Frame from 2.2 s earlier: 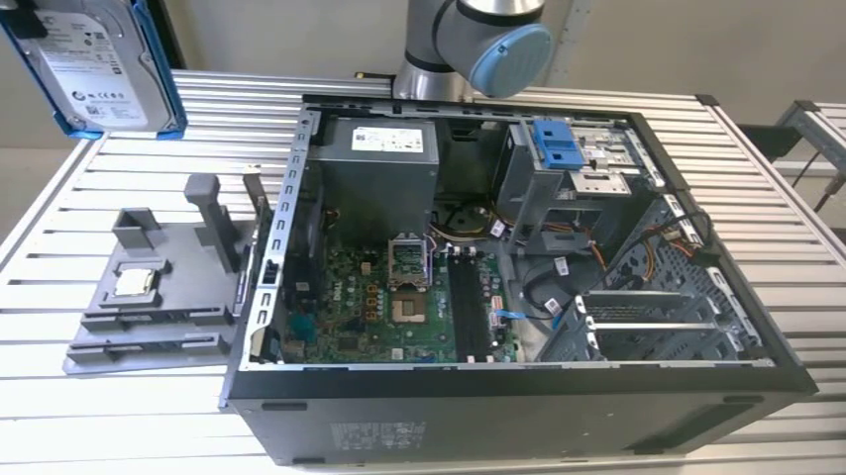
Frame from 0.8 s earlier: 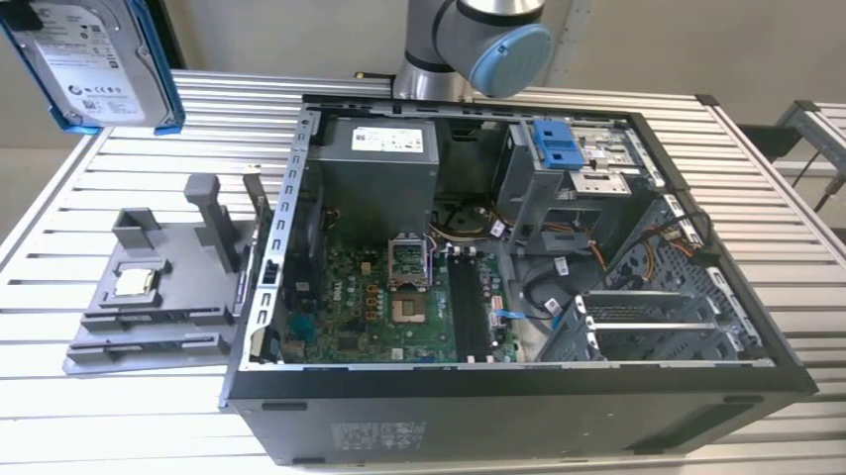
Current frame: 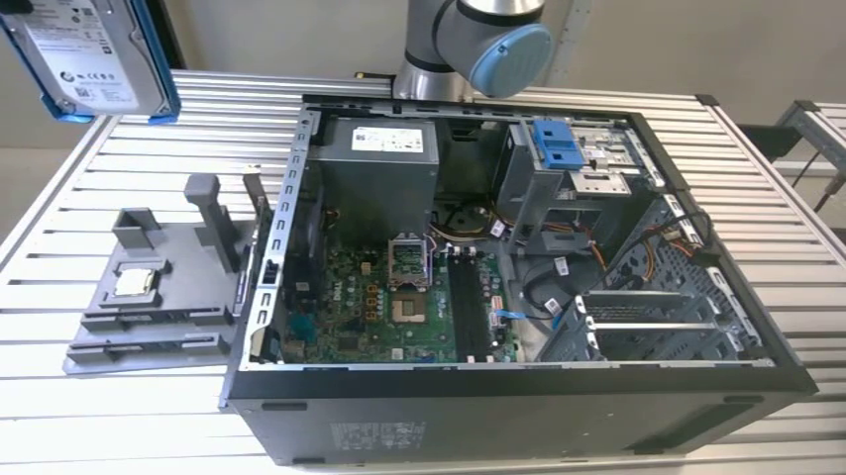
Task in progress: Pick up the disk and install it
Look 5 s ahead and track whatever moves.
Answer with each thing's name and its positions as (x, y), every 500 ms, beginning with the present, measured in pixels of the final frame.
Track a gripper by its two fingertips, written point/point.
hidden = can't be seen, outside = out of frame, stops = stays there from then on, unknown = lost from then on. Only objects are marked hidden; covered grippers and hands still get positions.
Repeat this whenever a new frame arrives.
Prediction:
hard disk in blue caddy: (73, 33) (68, 24) (63, 16) (59, 7) (66, 3) (81, 3) (96, 2) (114, 1) (140, 1) (167, 1) (193, 1)
gripper: (62, 23)/(62, 23) (58, 17)/(58, 17) (53, 7)/(53, 7) outside outside outside outside outside outside outside outside

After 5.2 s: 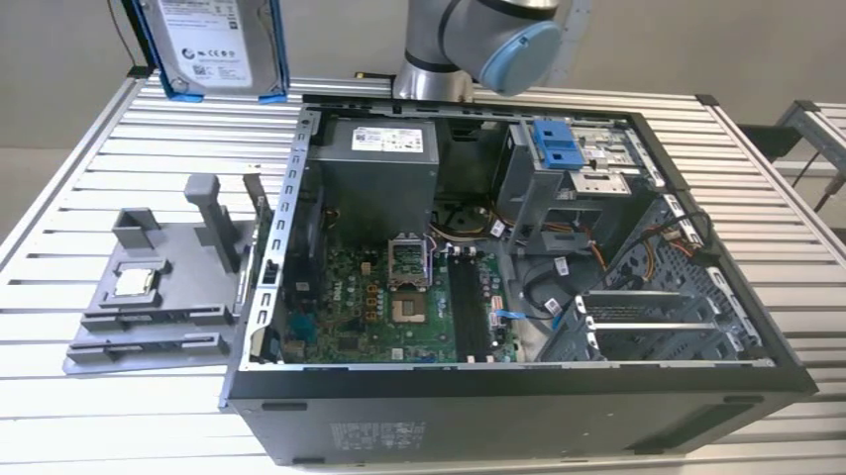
hard disk in blue caddy: (204, 1) (232, 2) (261, 2) (290, 3) (319, 3) (348, 4) (374, 5) (398, 7) (417, 16) (434, 26) (450, 37)
gripper: outside outside outside outside (293, 1)/(293, 1) (321, 2)/(321, 2) (347, 3)/(347, 3) (374, 5)/(374, 5) (392, 12)/(392, 12) (403, 21)/(403, 21) (415, 30)/(415, 30)

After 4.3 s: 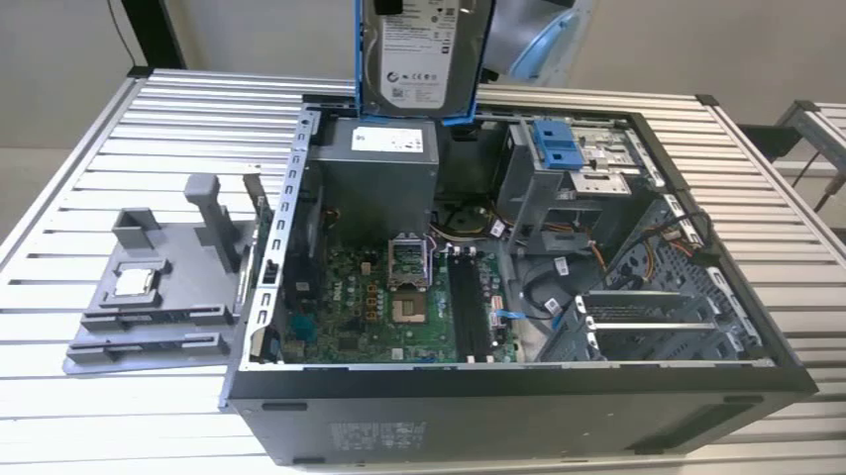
hard disk in blue caddy: (428, 22) (444, 33) (459, 43) (475, 53) (492, 63) (510, 73) (529, 83) (545, 91) (551, 94) (557, 96) (563, 98)
gripper: (398, 17)/(398, 17) (410, 26)/(410, 26) (424, 35)/(424, 35) (440, 44)/(440, 44) (456, 53)/(456, 53) (473, 62)/(473, 62) (490, 72)/(490, 72) (507, 80)/(507, 80) (512, 85)/(512, 85) (513, 86)/(513, 86) (519, 87)/(519, 87)

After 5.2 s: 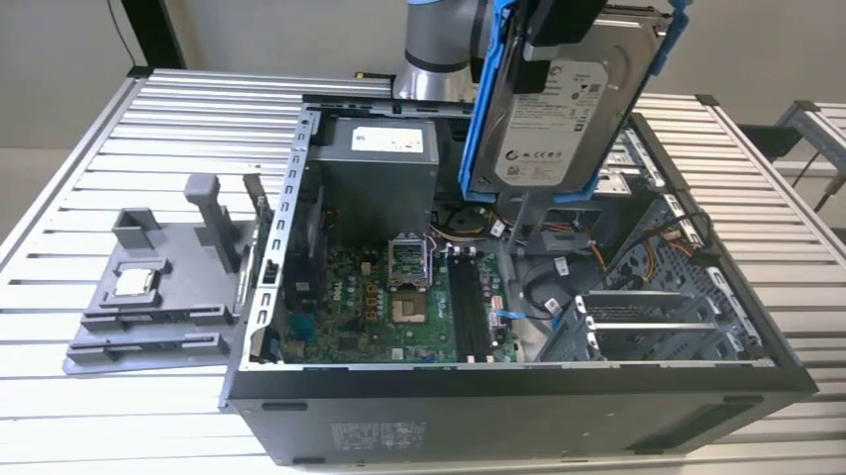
hard disk in blue caddy: (566, 99) (582, 103) (592, 107) (592, 107) (595, 108) (603, 115) (612, 127) (615, 132) (618, 139) (620, 146) (624, 157)
gripper: (525, 89)/(525, 89) (542, 93)/(542, 93) (554, 95)/(554, 95) (554, 95)/(554, 95) (555, 95)/(555, 95) (562, 102)/(562, 102) (570, 113)/(570, 113) (574, 122)/(574, 122) (575, 124)/(575, 124) (577, 133)/(577, 133) (580, 143)/(580, 143)

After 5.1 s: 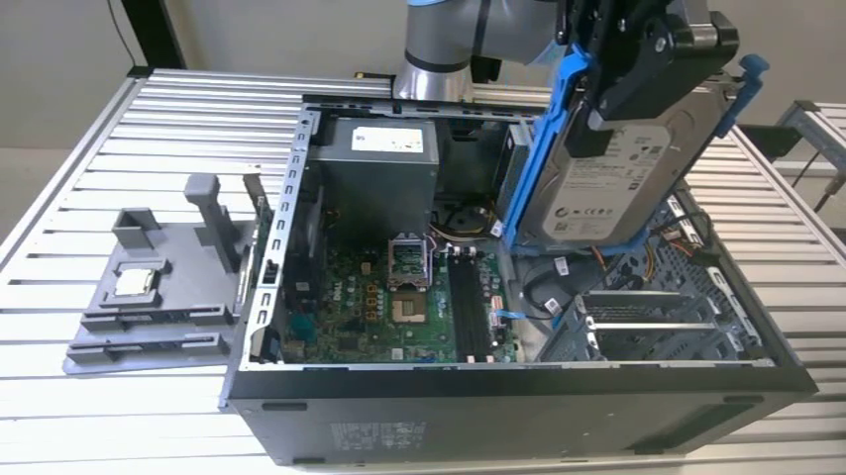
hard disk in blue caddy: (625, 160) (641, 170) (651, 176) (653, 178) (654, 179) (656, 181) (658, 182) (661, 184) (664, 185) (668, 186) (674, 189)
gripper: (581, 145)/(581, 145) (591, 155)/(591, 155) (607, 161)/(607, 161) (611, 163)/(611, 163) (611, 163)/(611, 163) (612, 165)/(612, 165) (614, 168)/(614, 168) (619, 170)/(619, 170) (619, 170)/(619, 170) (623, 171)/(623, 171) (629, 173)/(629, 173)

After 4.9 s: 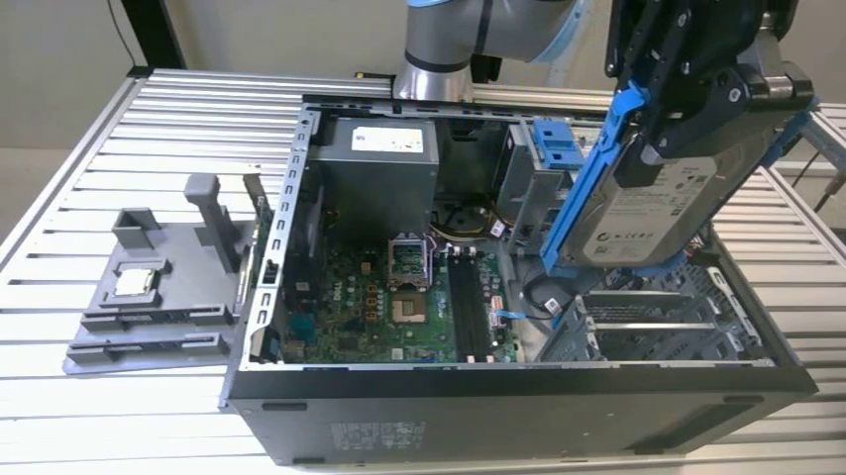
hard disk in blue caddy: (673, 189) (679, 190) (686, 195) (693, 203) (700, 211) (707, 219) (708, 221) (709, 222) (710, 224) stops
gripper: (628, 173)/(628, 173) (634, 175)/(634, 175) (639, 176)/(639, 176) (646, 182)/(646, 182) (654, 191)/(654, 191) (665, 199)/(665, 199) (666, 200)/(666, 200) (666, 201)/(666, 201) (666, 203)/(666, 203) (668, 207)/(668, 207) (672, 209)/(672, 209)

